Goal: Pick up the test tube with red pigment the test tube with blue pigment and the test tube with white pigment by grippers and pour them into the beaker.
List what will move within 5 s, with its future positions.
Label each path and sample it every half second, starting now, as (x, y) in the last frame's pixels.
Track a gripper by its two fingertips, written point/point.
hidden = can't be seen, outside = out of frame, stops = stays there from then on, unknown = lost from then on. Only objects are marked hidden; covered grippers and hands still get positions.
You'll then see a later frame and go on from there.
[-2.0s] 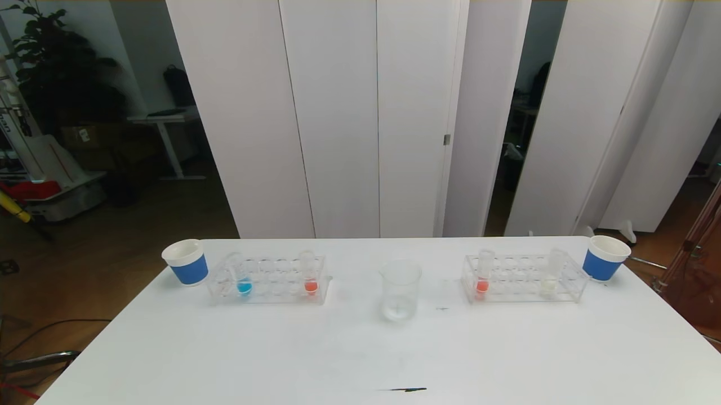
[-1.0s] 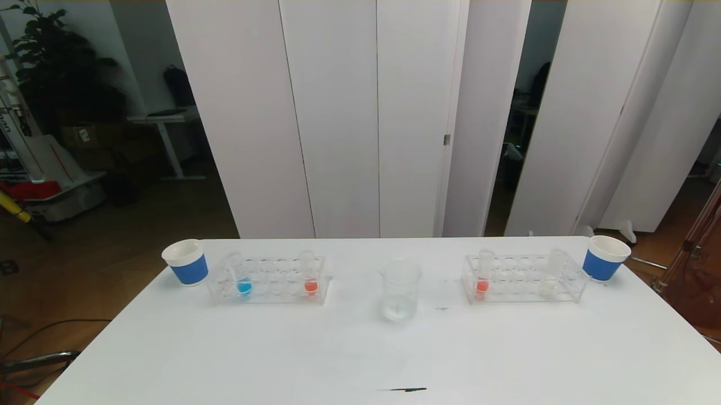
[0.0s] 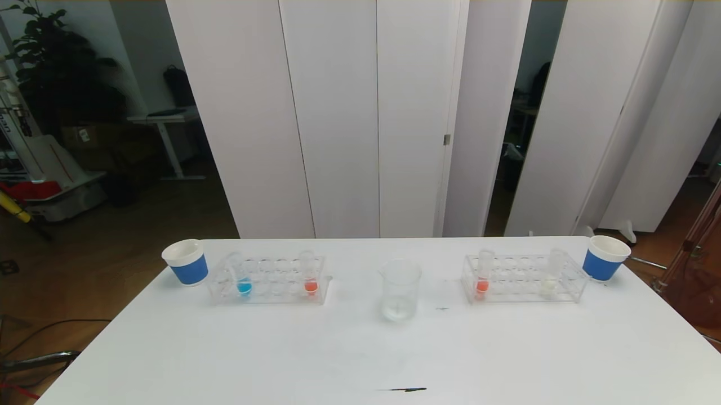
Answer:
right gripper: outside outside (632, 223)/(701, 216) (553, 268)/(615, 259) (515, 277)/(573, 269) (490, 276)/(544, 270) (473, 269)/(524, 264) (462, 264)/(510, 260) (468, 262)/(501, 259) (475, 260)/(496, 259) (475, 260)/(496, 259)

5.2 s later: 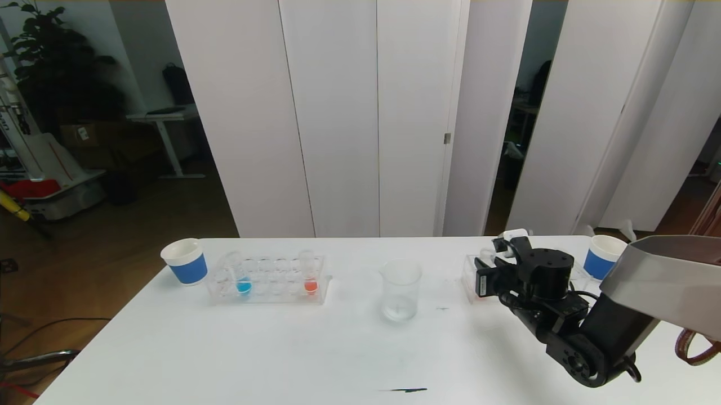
test tube with red pigment: (484, 273) (488, 265) (496, 232) (512, 178) (495, 152) (468, 164) (448, 191) (437, 201) (431, 202) (422, 203) (417, 205)
right gripper: (475, 260)/(496, 259) (478, 250)/(499, 250) (487, 220)/(509, 219) (502, 163)/(526, 162) (485, 138)/(510, 135) (457, 155)/(481, 147) (436, 188)/(456, 174) (425, 204)/(439, 184) (418, 209)/(425, 188) (411, 213)/(414, 192) (411, 218)/(410, 197)

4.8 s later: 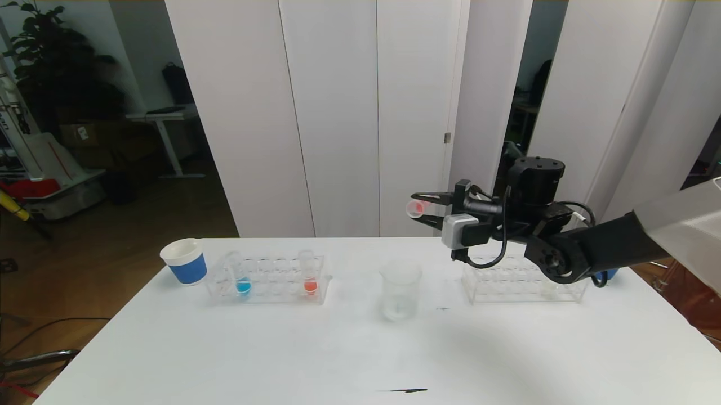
test tube with red pigment: (418, 205) (416, 205) (413, 205) (415, 203) (415, 199) (415, 194) (416, 190) (426, 174) (451, 157) (484, 160) (522, 176)
right gripper: (411, 217)/(411, 196) (410, 219)/(408, 198) (409, 221)/(405, 200) (411, 220)/(405, 200) (410, 215)/(405, 196) (411, 212)/(405, 193) (412, 208)/(405, 190) (421, 189)/(417, 169) (443, 163)/(447, 146) (475, 155)/(492, 147) (511, 163)/(536, 162)

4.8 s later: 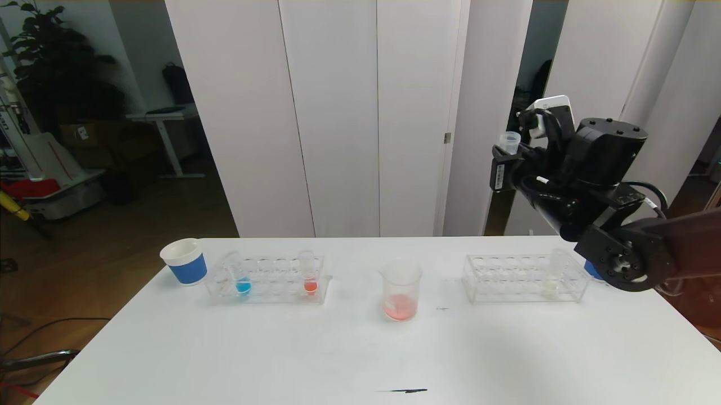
test tube with red pigment: (505, 162) (549, 195) (626, 178) (673, 179) (654, 211) (630, 234) (616, 247) (608, 255) stops
right gripper: (493, 150)/(518, 147) (540, 179)/(565, 181) (618, 163)/(644, 168) (667, 164)/(692, 170) (649, 196)/(673, 200) (623, 218)/(650, 221) (605, 223)/(645, 227) (598, 220)/(646, 224) (604, 204)/(655, 209) (606, 175)/(666, 180) outside

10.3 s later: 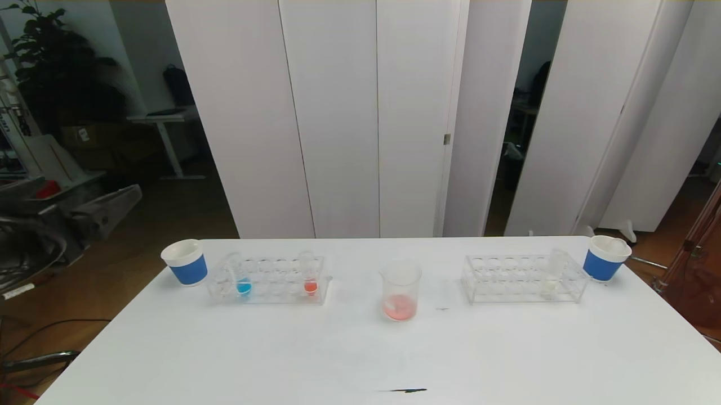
test tube with blue pigment: (240, 276) (240, 276) (240, 276) (240, 276) (240, 276) (240, 276) (239, 276) (238, 276) (237, 274) (234, 266) (224, 247)
left gripper: (139, 189)/(45, 180) (215, 229)/(143, 222) (238, 245)/(176, 241) (257, 258)/(203, 256) (262, 253)/(211, 254) (258, 254)/(211, 256) (252, 256)/(219, 258) (248, 258)/(226, 260) (248, 256)/(225, 258) (244, 249)/(220, 251) (233, 233)/(210, 234)

